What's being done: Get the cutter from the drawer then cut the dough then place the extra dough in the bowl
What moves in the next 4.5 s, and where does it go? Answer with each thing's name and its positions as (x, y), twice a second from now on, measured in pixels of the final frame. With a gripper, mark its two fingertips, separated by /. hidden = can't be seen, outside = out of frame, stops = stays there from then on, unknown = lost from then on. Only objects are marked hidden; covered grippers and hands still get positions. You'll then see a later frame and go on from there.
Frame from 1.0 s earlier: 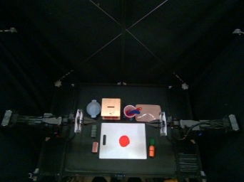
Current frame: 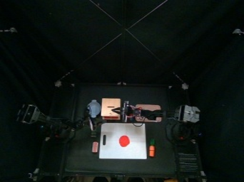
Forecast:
wooden drawer with red front: (111, 112) (111, 112) (111, 112) (111, 112) (111, 112) (111, 112) (110, 115) (110, 119) (110, 121) (110, 121)
left gripper: (107, 121)/(107, 122) (111, 122)/(111, 123) (111, 121)/(111, 122) (111, 119)/(112, 121) (112, 119)/(113, 121) (112, 120)/(113, 121) (111, 122)/(112, 123) (112, 126)/(113, 127) (112, 128)/(112, 129) (112, 128)/(112, 130)
right gripper: (111, 110)/(111, 111) (107, 109)/(107, 110) (105, 108)/(105, 109) (105, 108)/(105, 109) stops

